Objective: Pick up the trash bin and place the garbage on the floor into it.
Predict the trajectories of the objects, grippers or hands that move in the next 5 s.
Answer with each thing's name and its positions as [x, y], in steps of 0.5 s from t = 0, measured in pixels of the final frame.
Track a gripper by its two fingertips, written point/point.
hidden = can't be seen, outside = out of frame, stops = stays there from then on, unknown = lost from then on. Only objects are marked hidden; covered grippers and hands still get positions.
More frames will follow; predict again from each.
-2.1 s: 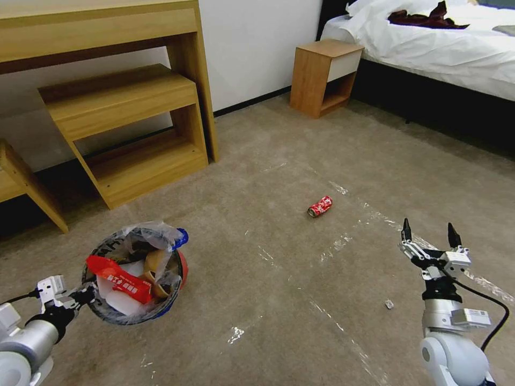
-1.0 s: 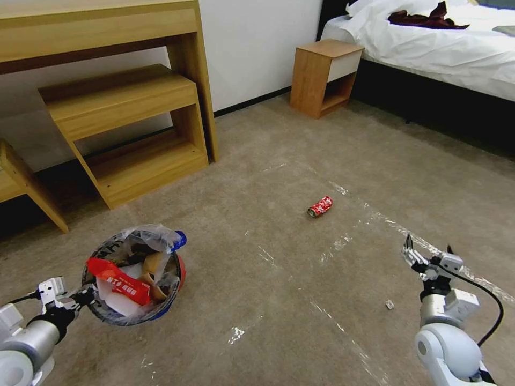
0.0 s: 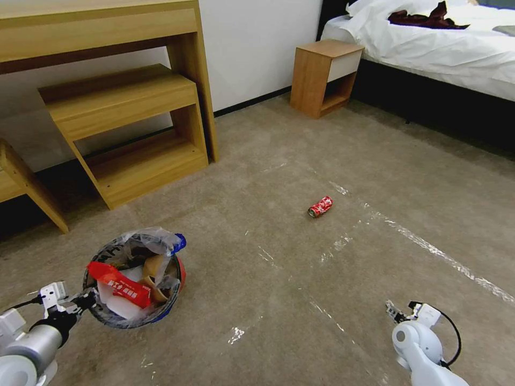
robot's right gripper: [427, 329]/[395, 308] [416, 319]/[390, 302] [407, 317]/[385, 302] [404, 313]/[385, 301] [400, 313]/[386, 303] [397, 310]/[385, 302] [395, 309]/[383, 301] [394, 307]/[383, 300] [391, 305]/[384, 301] [390, 305]/[390, 305] [391, 297]/[391, 296]

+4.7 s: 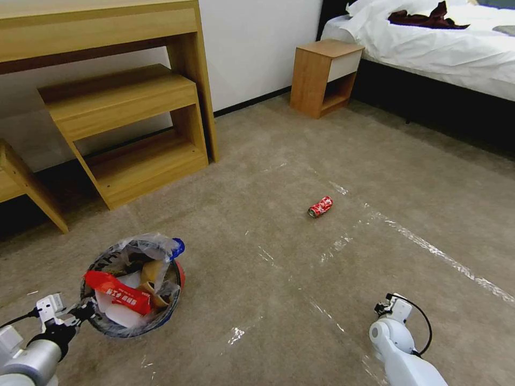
trash bin with plastic liner: [133, 285] [138, 284] [144, 283] [146, 281] [154, 277] [157, 276] stops
small crumpled white scrap: hidden hidden [340, 205] [307, 201] [265, 194] [217, 211] [171, 246] [144, 267] hidden hidden hidden
robot's left gripper: [100, 289]/[100, 289] [102, 286]/[102, 286] [108, 285]/[109, 285] [114, 279]/[114, 279] [121, 277]/[122, 277] [126, 275]/[126, 275] stops
robot's right gripper: [391, 304]/[390, 304] [387, 279]/[386, 279] [362, 225]/[362, 225] [302, 201]/[302, 201] [267, 198]/[267, 198] [197, 222]/[197, 222] [154, 260]/[154, 260] [149, 270]/[149, 270] [151, 263]/[151, 263] [155, 259]/[149, 270] [163, 251]/[142, 286]

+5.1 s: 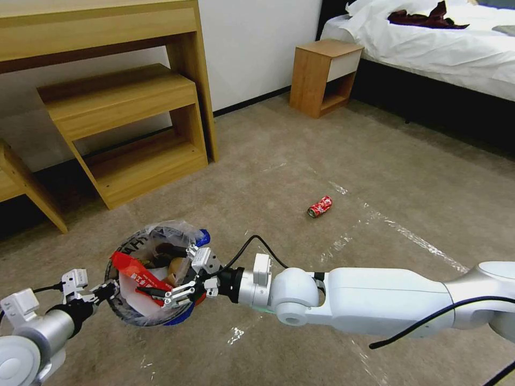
red soda can: [320, 207] [320, 207] [320, 207] [320, 207] [320, 207] [320, 207] [320, 207] [320, 207] [321, 212] [323, 219] [325, 227]
robot's left gripper: [126, 275]/[126, 275] [124, 276]/[124, 276] [120, 275]/[120, 275] [117, 276]/[117, 276] stops
robot's right gripper: [165, 249]/[142, 289] [173, 215]/[146, 250] [243, 107]/[210, 118] [271, 93]/[239, 101] [389, 87]/[356, 83] [445, 162]/[400, 158] [435, 208]/[392, 203] [433, 215]/[390, 210] stops

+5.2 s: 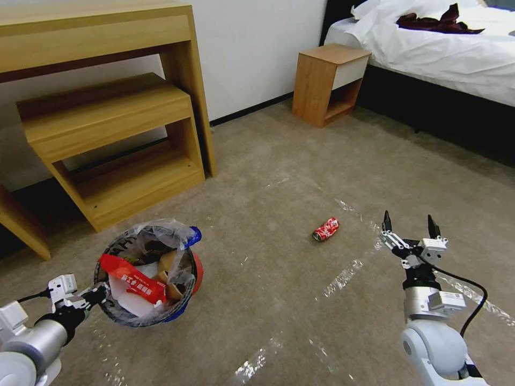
red soda can: [326, 230] [329, 242] [332, 254] [336, 269] [340, 284] [344, 300] [346, 308] stops
robot's right gripper: [431, 217]/[388, 212] [433, 217]/[389, 212] [431, 216]/[388, 211] [431, 215]/[388, 211] [431, 214]/[388, 210] [431, 215]/[388, 211] [428, 219]/[386, 214] [431, 295]/[393, 274] [421, 329]/[384, 306] [388, 348]/[355, 327] [370, 337]/[340, 318]

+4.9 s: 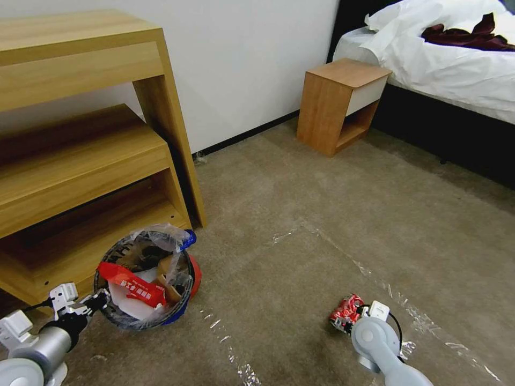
red soda can: [347, 312] [343, 306] [342, 306] [340, 306] [340, 306] hidden [335, 240] [305, 162] [253, 176] [197, 213] [154, 245]
robot's right gripper: [371, 340]/[341, 321] [361, 334]/[333, 315] [359, 329]/[331, 311] [349, 321]/[326, 307] [343, 311]/[333, 305] [340, 307]/[337, 306] [343, 233]/[340, 232] [309, 166]/[307, 166] [249, 164]/[246, 166] [190, 217]/[187, 220] [147, 254]/[144, 258]

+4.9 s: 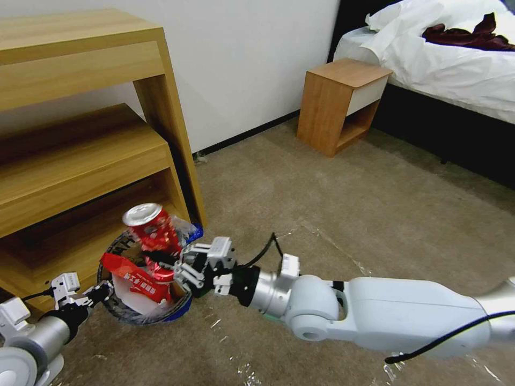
red soda can: [156, 242] [147, 257] [131, 254] [129, 255] [143, 255] [156, 264] [169, 272] [173, 279] stops
robot's right gripper: [151, 249]/[148, 254] [144, 261]/[141, 265] [129, 258]/[127, 262] [127, 258]/[124, 262] [144, 253]/[139, 261] [158, 243]/[141, 271] [161, 236]/[137, 274] [168, 200]/[138, 234] [218, 125]/[185, 142] [259, 110]/[227, 118] [339, 91]/[310, 87]

